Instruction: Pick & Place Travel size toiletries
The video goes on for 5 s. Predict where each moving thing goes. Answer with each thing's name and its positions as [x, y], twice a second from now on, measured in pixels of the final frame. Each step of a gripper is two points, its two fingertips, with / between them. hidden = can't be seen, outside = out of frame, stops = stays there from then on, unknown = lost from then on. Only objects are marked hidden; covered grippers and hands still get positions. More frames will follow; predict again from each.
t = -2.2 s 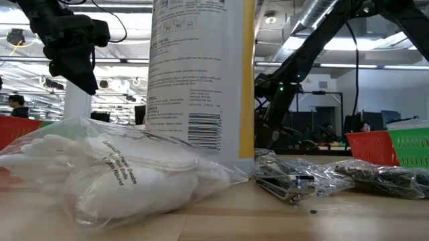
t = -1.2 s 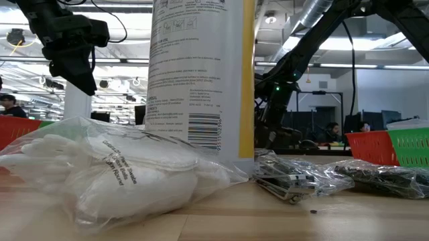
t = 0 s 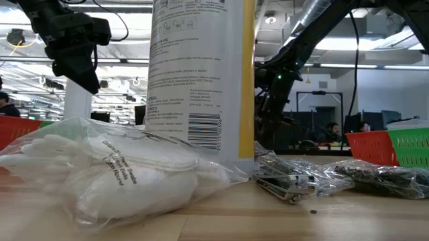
small metal tool in clear wrapper: [247, 147] [244, 138] [240, 120] hidden hidden hidden hidden hidden hidden hidden hidden
robot's left gripper: [102, 93]/[103, 90] [110, 88]/[112, 84] [137, 65]/[138, 60] [160, 44]/[160, 39] [186, 41]/[186, 38] [195, 49]/[196, 48] [205, 46]/[207, 46] [206, 43]/[210, 43] [212, 44]/[217, 43] [218, 47]/[224, 46] [219, 44]/[223, 43]
robot's right gripper: [259, 143]/[259, 143] [256, 133]/[256, 133] [251, 107]/[251, 107] [245, 87]/[245, 87] [238, 64]/[238, 64] [229, 49]/[229, 49] [227, 43]/[227, 43] [223, 33]/[223, 33] [220, 27]/[220, 27] [219, 24]/[219, 24] [219, 23]/[219, 23]

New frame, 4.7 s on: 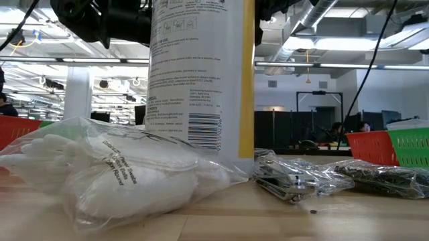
small metal tool in clear wrapper: hidden hidden hidden hidden hidden hidden [114, 68] [73, 89] [48, 102] hidden hidden
robot's left gripper: [218, 44]/[224, 43] [219, 44]/[222, 43] [221, 43]/[221, 43] [219, 49]/[219, 49] [194, 47]/[194, 47] [157, 55]/[157, 54] [120, 78]/[119, 78] [77, 102]/[77, 101] [42, 110]/[42, 109] [33, 111]/[32, 110] [40, 111]/[39, 110]
robot's right gripper: [219, 23]/[219, 23] [219, 23]/[219, 23] [219, 23]/[219, 23] [223, 20]/[223, 21] [237, 26]/[237, 32] [245, 41]/[245, 46] [250, 52]/[251, 56] stops

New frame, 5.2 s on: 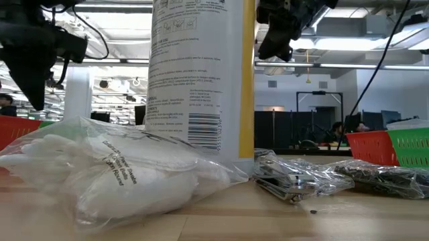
round dark item in plastic bag: [256, 159] [256, 159] [256, 159] [256, 159] [256, 159] [256, 159] [256, 159] [252, 159] [247, 159] hidden hidden
robot's left gripper: [47, 110]/[47, 107] [71, 103]/[72, 98] [106, 83]/[105, 75] [112, 79]/[111, 71] [113, 78]/[112, 70] [114, 77]/[113, 70] [115, 77]/[113, 69] [116, 76]/[114, 68] [116, 75]/[115, 68] stops
robot's right gripper: [260, 55]/[260, 59] [276, 49]/[274, 55] [288, 59]/[286, 65] [278, 89]/[278, 95] [285, 113]/[286, 118] [281, 131]/[284, 140] [270, 153]/[275, 164] [267, 152]/[271, 161] [260, 153]/[263, 161] [248, 159]/[250, 164] [246, 155]/[246, 155]

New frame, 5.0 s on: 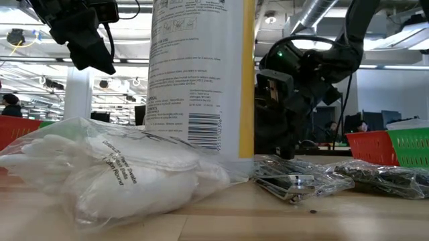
robot's left gripper: [119, 73]/[117, 66] [126, 69]/[125, 61] [145, 53]/[146, 45] [161, 33]/[163, 25] [176, 32]/[179, 18] [188, 23]/[192, 6] [202, 21]/[205, 5] [204, 12]/[205, 2] [204, 9]/[205, 6] [200, 9]/[200, 7] [160, 20]/[160, 18]
robot's right gripper: [246, 155]/[246, 155] [241, 108]/[241, 108] [239, 73]/[239, 73] [228, 32]/[228, 32] [221, 19]/[221, 19] [220, 19]/[220, 19] [220, 18]/[220, 18] [220, 18]/[220, 18] [221, 20]/[221, 21] [224, 29]/[223, 37] [233, 54]/[233, 62]

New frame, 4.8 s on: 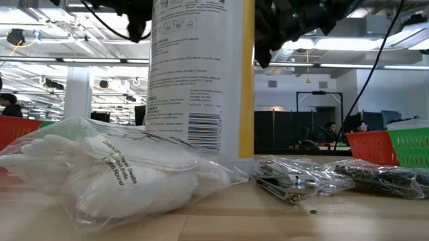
round dark item in plastic bag: hidden [106, 36] [63, 54] [17, 77] hidden hidden hidden hidden hidden hidden hidden
robot's left gripper: [180, 13]/[180, 10] [130, 30]/[130, 28] [76, 58]/[76, 55] [18, 77]/[18, 75] outside outside outside outside outside outside outside
robot's right gripper: [230, 48]/[230, 56] [233, 55]/[233, 63] [235, 57]/[235, 65] [235, 57]/[235, 65] [235, 57]/[235, 65] [235, 57]/[235, 65] [235, 57]/[235, 65] [235, 57]/[234, 65] [235, 57]/[234, 64] [234, 56]/[234, 64] [233, 54]/[232, 61]

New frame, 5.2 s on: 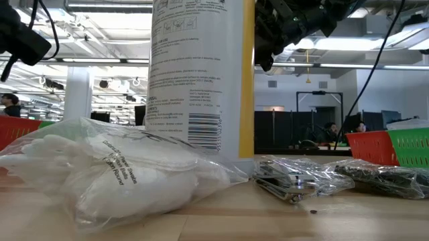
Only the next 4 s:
robot's left gripper: outside outside [41, 110]/[54, 105] [110, 103]/[119, 96] [140, 87]/[146, 75] [144, 82]/[149, 69] stops
robot's right gripper: [233, 53]/[232, 61] [233, 48]/[232, 56] [233, 47]/[232, 55] [255, 74]/[253, 82] [277, 80]/[274, 89] [292, 110]/[291, 119] [298, 144]/[300, 149] [300, 156]/[304, 162] [298, 162]/[303, 168]

